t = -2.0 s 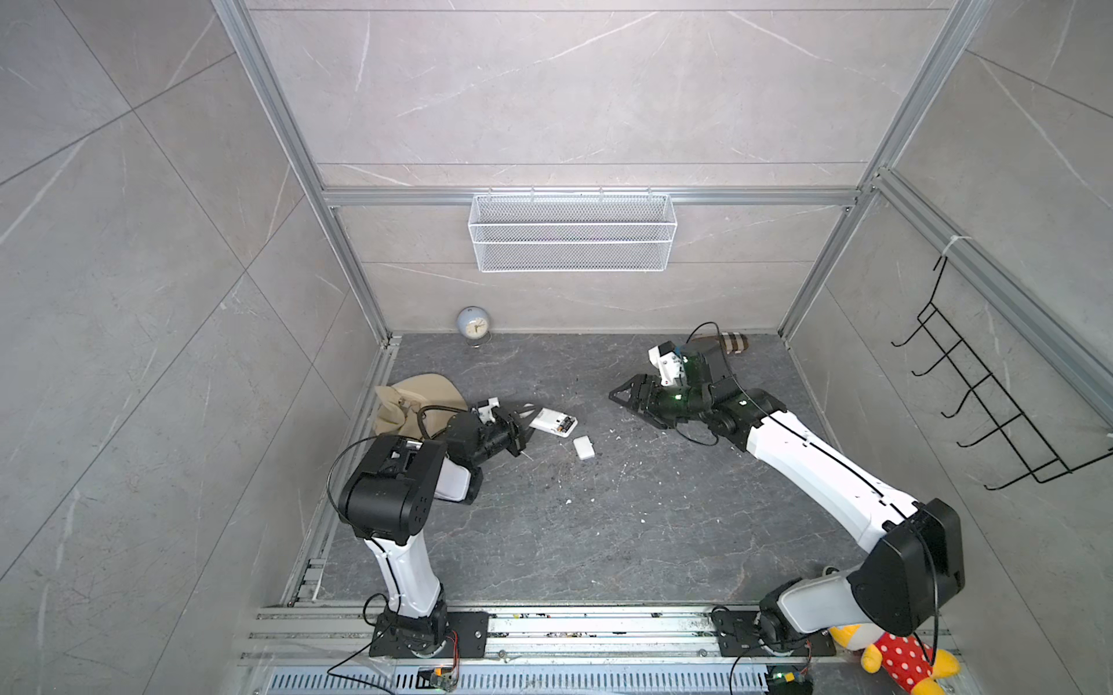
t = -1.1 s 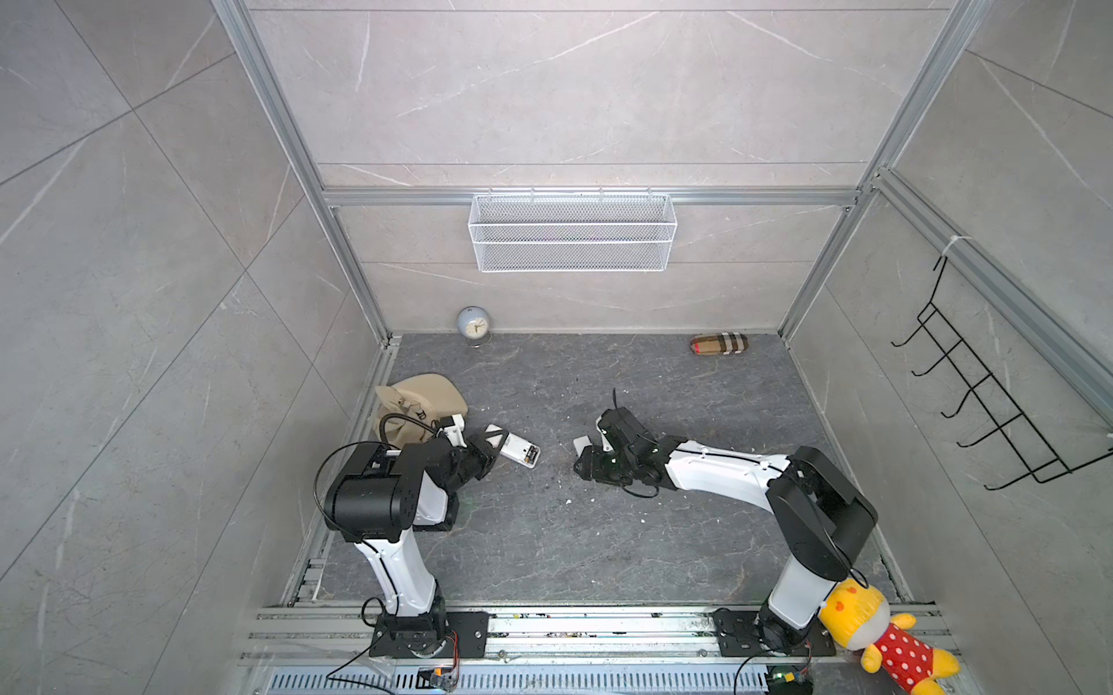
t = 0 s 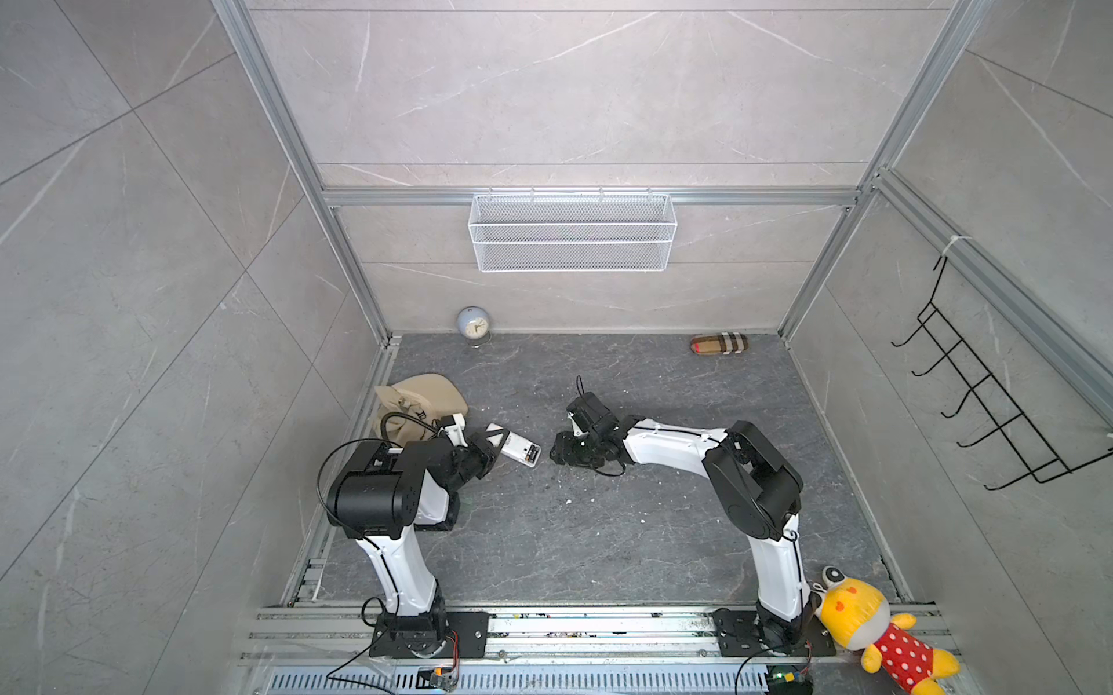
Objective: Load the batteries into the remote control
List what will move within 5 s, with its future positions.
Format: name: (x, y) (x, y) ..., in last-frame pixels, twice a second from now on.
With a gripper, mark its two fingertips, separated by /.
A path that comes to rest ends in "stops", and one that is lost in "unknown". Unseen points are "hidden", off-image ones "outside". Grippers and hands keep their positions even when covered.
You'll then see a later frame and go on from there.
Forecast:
white remote control: (515, 447) (517, 447) (517, 447) (517, 447) (517, 447) (518, 447) (518, 447) (518, 447) (518, 447) (525, 443) (546, 447)
robot's left gripper: (506, 436)/(508, 432) (508, 437)/(509, 433) (508, 437)/(509, 433) (508, 437)/(509, 433) (509, 438)/(511, 434) (510, 437)/(511, 433) (510, 436)/(511, 432) (510, 436)/(511, 432) (511, 437)/(512, 433) (519, 433)/(520, 430) (542, 436)/(543, 433)
robot's right gripper: (551, 456)/(571, 458) (573, 449)/(592, 453) (588, 436)/(608, 441) (576, 448)/(615, 446) (580, 442)/(614, 439) (576, 441)/(606, 438) (577, 442)/(603, 439) (575, 438)/(601, 439) (575, 441)/(597, 439) (590, 472)/(611, 463) (581, 465)/(601, 454)

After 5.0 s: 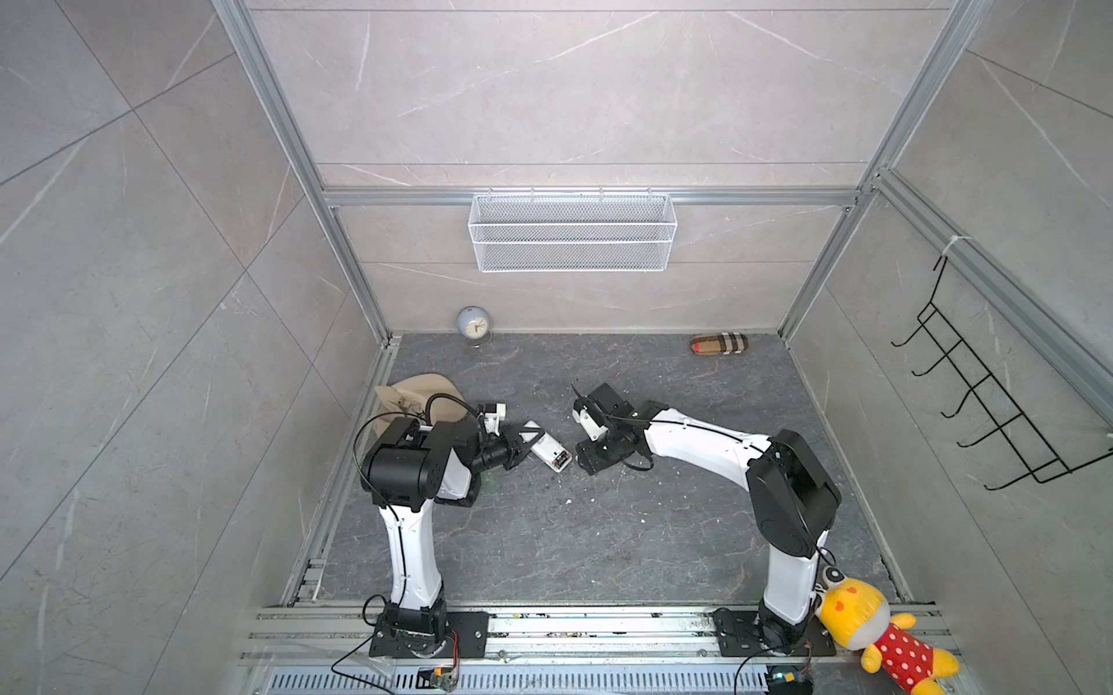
robot's left gripper: (542, 436)/(543, 433) (544, 444)/(546, 441) (545, 445)/(546, 441) (544, 445)/(546, 442) (547, 443)/(549, 440) (562, 442)/(564, 439) stops
robot's right gripper: (581, 465)/(601, 454) (566, 468)/(585, 457) (559, 473)/(577, 464) (555, 472)/(572, 464) (557, 472)/(573, 463) (568, 473)/(585, 462) stops

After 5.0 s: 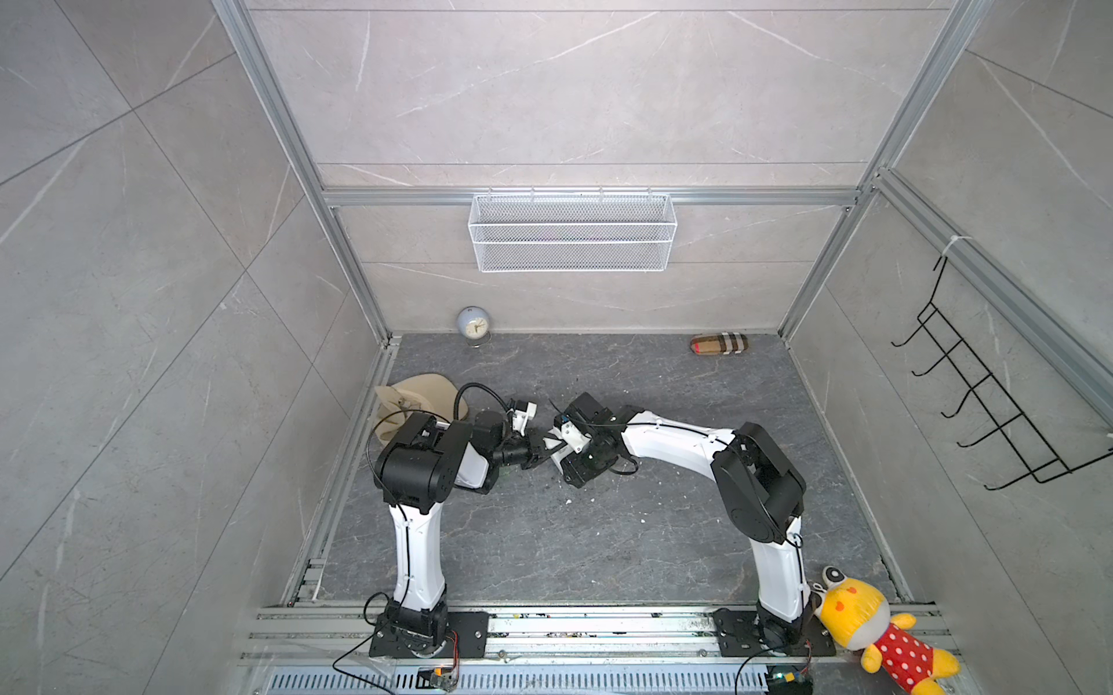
white remote control: (562, 453) (565, 436) (567, 419) (566, 405) (564, 398) stops
small white battery cover: (567, 469) (575, 449) (581, 429) (583, 412) (582, 402) stops
robot's left gripper: (566, 446)/(568, 443) (565, 441)/(567, 439) (563, 406)/(564, 402) (563, 394)/(562, 389) (555, 392)/(553, 387) stops
robot's right gripper: (566, 481)/(586, 467) (563, 467)/(591, 448) (600, 414)/(632, 420) (595, 396)/(615, 418) (590, 392)/(604, 415) (585, 390)/(598, 413) (575, 388)/(585, 405) stops

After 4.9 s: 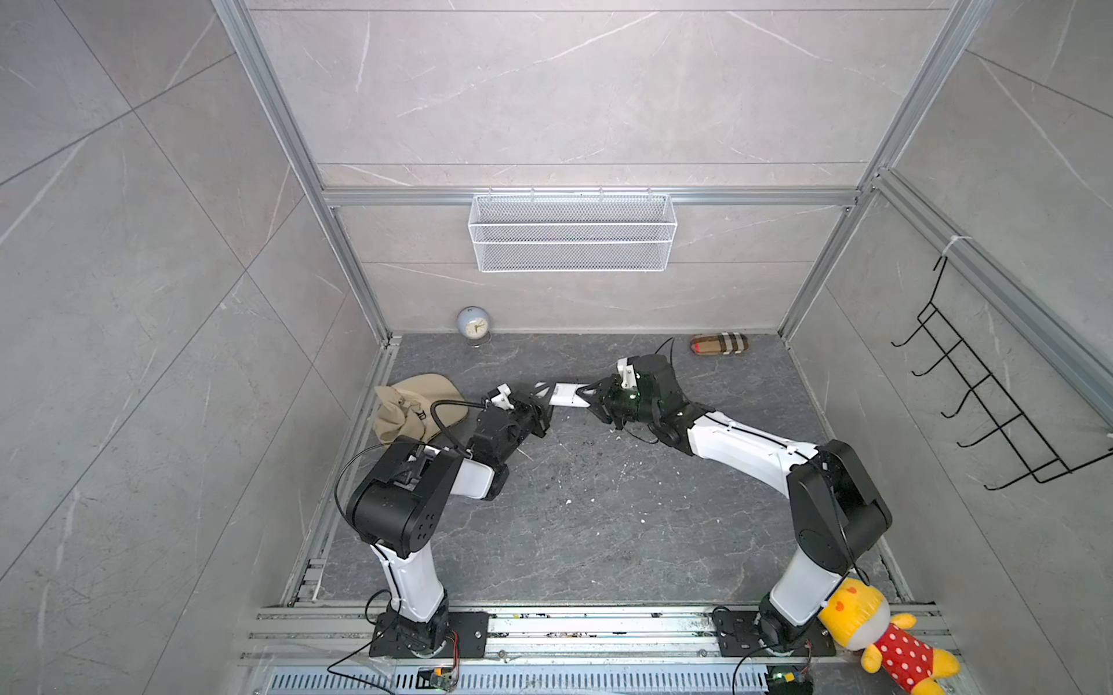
robot's right gripper: (577, 392)/(581, 400) (574, 388)/(582, 400) (581, 388)/(600, 405) (613, 390)/(645, 398) (612, 413)/(645, 417) (599, 408)/(632, 409) (603, 412)/(638, 413) (584, 396)/(607, 408) (576, 388)/(583, 396) (569, 382)/(575, 392) (573, 382)/(575, 389)

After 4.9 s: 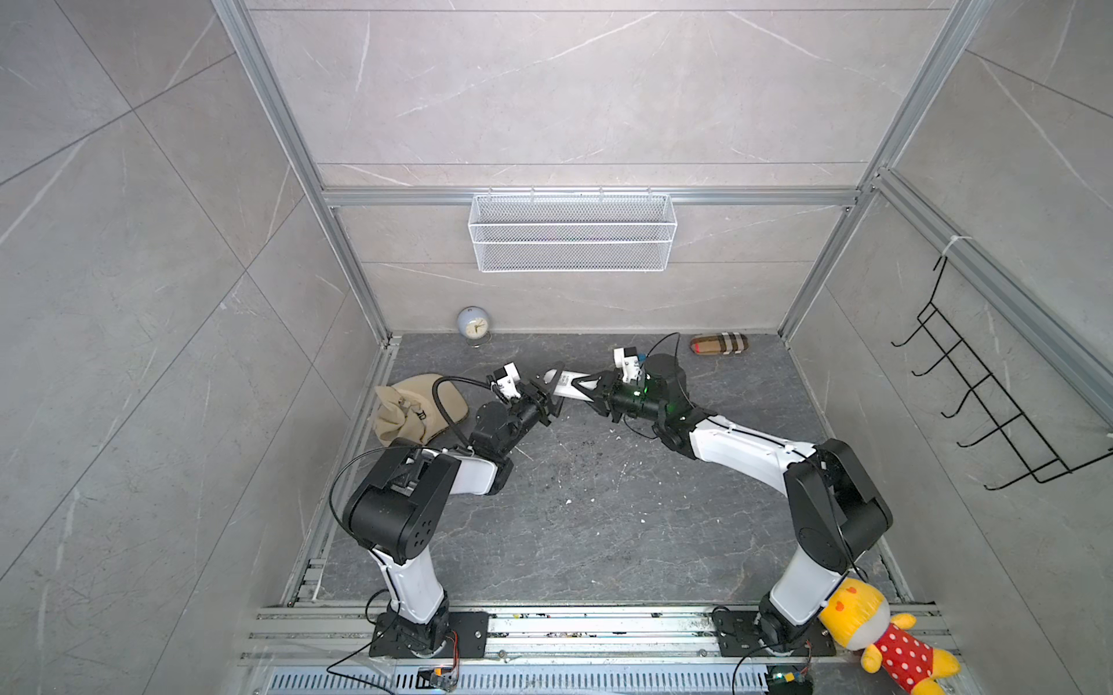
white remote control: (576, 386) (582, 377) (582, 375) (575, 359) (565, 351) (556, 352) (556, 354) (561, 354) (570, 351) (599, 382) (600, 390)
robot's left gripper: (567, 381)/(563, 364) (557, 377)/(562, 366) (555, 366)/(564, 359) (551, 355)/(557, 346) (555, 340)/(560, 331) (559, 343)/(563, 333) (560, 336)/(563, 329) (553, 342)/(556, 331) (525, 363)/(526, 346) (523, 382)/(533, 364) (551, 403)/(560, 374)
robot's right gripper: (572, 382)/(575, 389) (586, 374)/(585, 383) (585, 368)/(581, 377) (581, 358)/(576, 366) (574, 345)/(569, 353) (562, 346)/(557, 354) (557, 345)/(552, 352) (553, 351)/(549, 359) (573, 349)/(575, 356) (604, 375)/(613, 376) (596, 392)/(605, 392)

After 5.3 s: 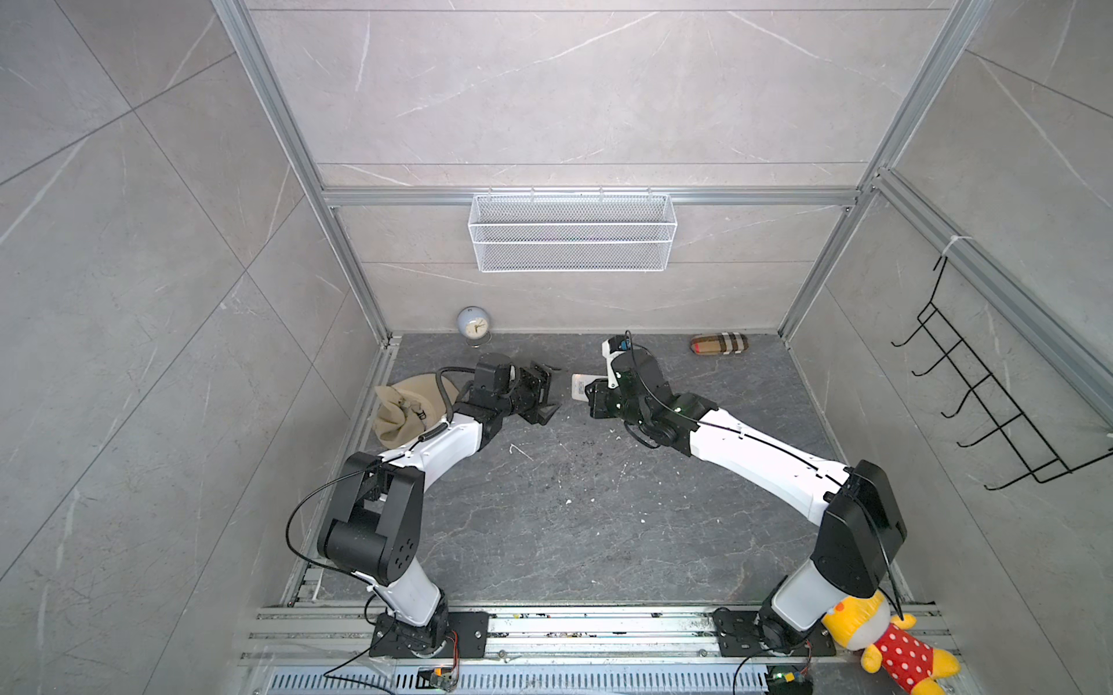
white remote control: (593, 387) (583, 389) (576, 387) (572, 386) (570, 389) (568, 391) (569, 384) (570, 382) (569, 381) (592, 402) (615, 424)
robot's left gripper: (560, 402)/(566, 371) (570, 400)/(573, 368) (573, 394)/(573, 366) (575, 390)/(574, 365) (577, 388)/(577, 366) (576, 382)/(578, 363) (579, 370)/(579, 353) (581, 368)/(579, 350) (581, 366)/(579, 347) (538, 386)/(540, 356) (503, 426)/(517, 395)
robot's right gripper: (586, 389)/(595, 389) (576, 391)/(585, 390) (568, 391)/(578, 390) (564, 390)/(574, 389) (553, 397)/(583, 391) (593, 350)/(610, 367) (574, 366)/(575, 394) (566, 371)/(565, 393) (563, 372)/(563, 390) (568, 387)/(577, 401) (603, 429)/(625, 431)

